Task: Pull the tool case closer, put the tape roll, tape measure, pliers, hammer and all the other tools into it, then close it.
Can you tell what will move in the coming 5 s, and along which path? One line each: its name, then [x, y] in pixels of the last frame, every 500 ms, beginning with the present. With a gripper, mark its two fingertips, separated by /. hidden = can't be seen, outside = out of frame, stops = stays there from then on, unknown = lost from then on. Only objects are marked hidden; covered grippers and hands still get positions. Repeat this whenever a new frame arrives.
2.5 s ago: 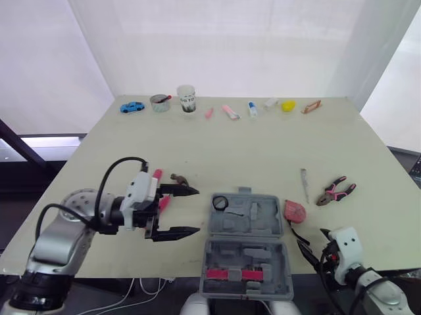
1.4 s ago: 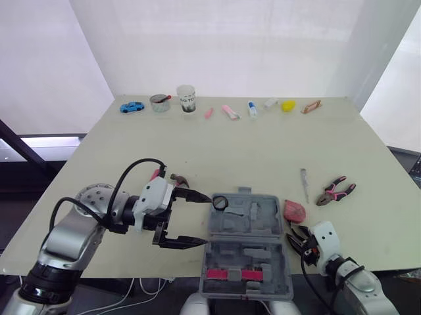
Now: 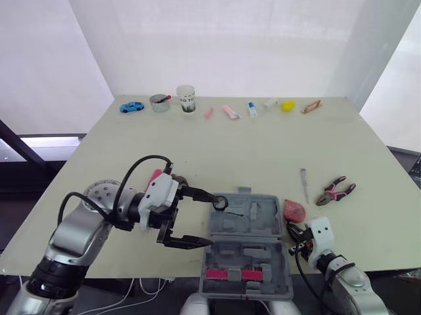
pink tape measure: [295, 211] [295, 213] [297, 227] [297, 237] [298, 241] [298, 242] [298, 242] [298, 242] [298, 242] [297, 242] [305, 225]
left gripper: [218, 200]/[214, 243] [222, 201]/[216, 243] [225, 202]/[219, 245] [228, 204]/[220, 248] [228, 206]/[220, 250] [226, 207]/[219, 250] [223, 206]/[216, 250] [219, 207]/[213, 250] [215, 209]/[209, 254] [214, 208]/[208, 253] [214, 204]/[210, 248]
right gripper: [287, 223]/[289, 222] [291, 227]/[293, 226] [295, 243]/[297, 242] [296, 260]/[301, 254] [296, 276]/[306, 261] [298, 275]/[307, 253] [304, 264]/[303, 237] [307, 256]/[299, 224] [301, 258]/[292, 228] [298, 255]/[291, 228] [305, 239]/[301, 214]

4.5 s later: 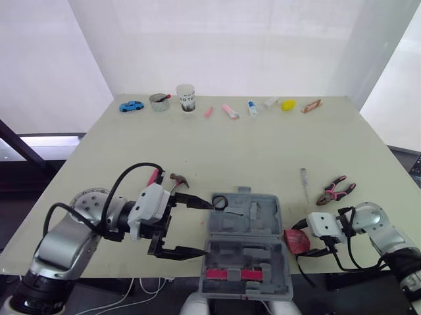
pink tape measure: [297, 242] [305, 225] [296, 205] [277, 203] [269, 205] [267, 205] [267, 203] [266, 203] [265, 204] stops
left gripper: [214, 208]/[208, 253] [214, 204]/[210, 248] [209, 193]/[208, 233] [199, 187]/[200, 224] [194, 185]/[196, 220] [194, 184]/[196, 219] [194, 185]/[196, 220] [194, 185]/[196, 220] [193, 185]/[195, 221] stops
right gripper: [298, 255]/[291, 228] [305, 239]/[301, 214] [293, 218]/[294, 197] [275, 215]/[275, 195] [267, 216]/[267, 197] [269, 214]/[269, 195] [277, 211]/[275, 190] [270, 200]/[271, 184] [265, 200]/[268, 187] [261, 205]/[265, 193] [257, 209]/[262, 198]

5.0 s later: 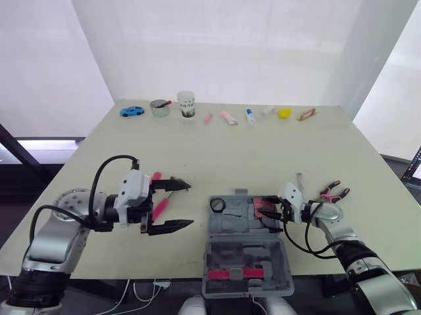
left gripper: [191, 186]/[193, 221] [176, 184]/[186, 211] [126, 207]/[148, 220] [92, 230]/[118, 235] [106, 215]/[131, 225] [159, 185]/[175, 207] [197, 173]/[206, 204] [209, 167]/[216, 200] [211, 167]/[219, 199] stops
right gripper: [257, 209]/[262, 198] [276, 208]/[283, 198] [334, 219]/[350, 213] [361, 238]/[390, 235] [355, 222]/[385, 221] [329, 197]/[357, 197] [320, 199]/[342, 197] [313, 200]/[333, 197] [311, 201]/[329, 199] [315, 199]/[325, 198] [324, 198]/[331, 198]

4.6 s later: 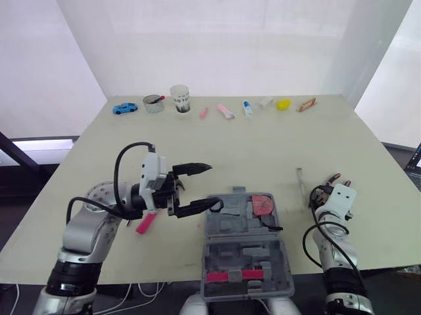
pink and black pliers: [331, 189] [335, 188] [342, 188] [349, 185] [310, 189] [263, 203] [247, 212] [234, 220] stops
left gripper: [212, 167]/[220, 199] [212, 167]/[220, 199] [213, 168]/[221, 202] [215, 176]/[216, 213] [203, 182]/[197, 222] [184, 190]/[177, 228] [177, 193]/[170, 232] [172, 195]/[165, 234] [176, 194]/[170, 233] stops
right gripper: [316, 198]/[324, 198] [326, 199]/[333, 198] [340, 199]/[346, 198] [351, 197]/[356, 195] [317, 199]/[320, 194] [276, 209]/[278, 202] [261, 216]/[262, 210] [249, 223]/[249, 216] [249, 228]/[249, 219] [241, 216]/[237, 209] [239, 214]/[238, 211]

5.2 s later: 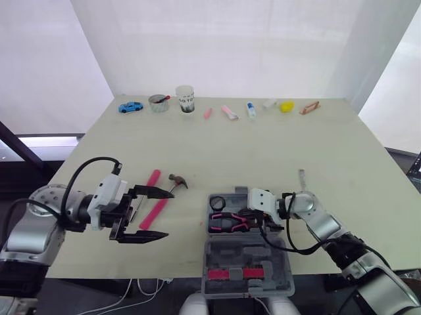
left gripper: [174, 196]/[168, 234] [176, 201]/[170, 237] [153, 192]/[161, 218] [121, 205]/[138, 222] [101, 221]/[122, 235] [122, 224]/[140, 242] [171, 229]/[178, 244] [191, 241]/[191, 243] [199, 239]/[199, 241] [208, 237]/[207, 239] [213, 236]/[212, 238]
right gripper: [238, 215]/[238, 212] [237, 217]/[237, 214] [286, 207]/[286, 205] [329, 220]/[343, 215] [347, 234]/[373, 227] [336, 238]/[359, 226] [307, 238]/[316, 225] [294, 236]/[294, 234] [287, 236]/[287, 234] [281, 236]/[281, 234] [277, 236]/[277, 234]

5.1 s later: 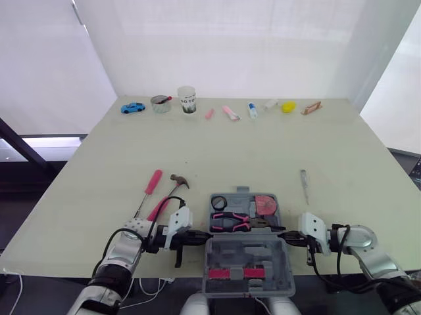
pink tape measure: [265, 205] [267, 198] [262, 191] [261, 188] stops
pink and black pliers: [237, 222] [239, 213] [237, 207] [236, 203] stops
grey tool case: [247, 245] [248, 235] [246, 226] [245, 222] [244, 219] stops
left gripper: [213, 236]/[212, 238] [215, 224]/[214, 226] [214, 219]/[213, 220] [213, 215]/[212, 217] [212, 211]/[211, 213] [212, 211]/[212, 213] [213, 211]/[212, 213] [213, 211]/[213, 213] [214, 211]/[213, 213] [207, 210]/[207, 212] [176, 208]/[176, 210]
right gripper: [278, 236]/[278, 234] [278, 228]/[278, 226] [274, 219]/[274, 217] [272, 215]/[272, 213] [270, 211]/[270, 209] [271, 211]/[271, 209] [272, 211]/[272, 209] [272, 211]/[272, 210] [272, 213]/[272, 211] [279, 212]/[279, 210] [309, 211]/[310, 209]

